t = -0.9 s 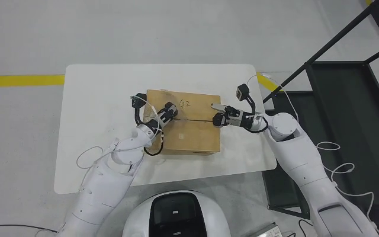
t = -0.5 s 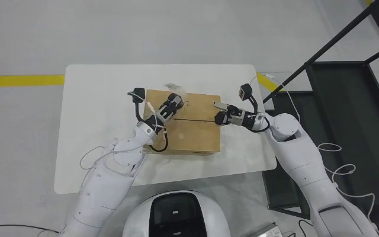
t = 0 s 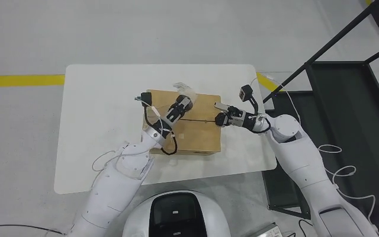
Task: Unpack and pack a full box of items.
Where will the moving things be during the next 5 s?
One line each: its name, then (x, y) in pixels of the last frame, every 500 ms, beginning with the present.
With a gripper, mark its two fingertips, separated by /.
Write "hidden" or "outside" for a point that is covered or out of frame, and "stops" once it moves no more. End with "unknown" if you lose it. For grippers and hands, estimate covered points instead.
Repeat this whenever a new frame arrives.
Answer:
clear packing tape strip: (172, 103) (175, 109) (176, 111) (178, 114) (180, 116) (183, 117) stops
robot's left gripper: (190, 97)/(190, 97) (194, 104)/(194, 104) (196, 109)/(197, 109) (197, 113)/(197, 113) (196, 115)/(211, 110) (204, 114)/(222, 107) (210, 110)/(226, 102) (162, 113)/(172, 103) (120, 118)/(122, 104) (98, 112)/(89, 94) (95, 117)/(79, 98)
robot's right gripper: (216, 103)/(215, 118) (218, 103)/(216, 118) (246, 97)/(237, 113) (250, 100)/(240, 115) (256, 100)/(244, 115) (259, 102)/(246, 117) (257, 103)/(245, 119) (234, 100)/(227, 115) (198, 105)/(200, 118) (157, 110)/(166, 120) (140, 107)/(153, 118)

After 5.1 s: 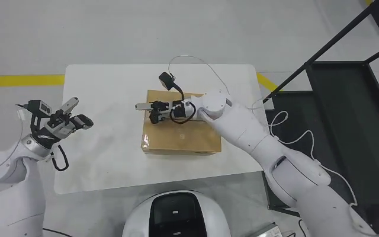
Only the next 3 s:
robot's left gripper: (92, 117)/(75, 98) (95, 121)/(77, 104) (109, 123)/(96, 106) (117, 123)/(107, 106) (123, 121)/(117, 104) (119, 114)/(108, 97) (110, 108)/(95, 87)
robot's right gripper: (137, 105)/(150, 117) (132, 108)/(146, 120) (150, 106)/(163, 118) (175, 103)/(183, 117) (203, 106)/(206, 122) (240, 98)/(234, 114) (247, 97)/(238, 112)

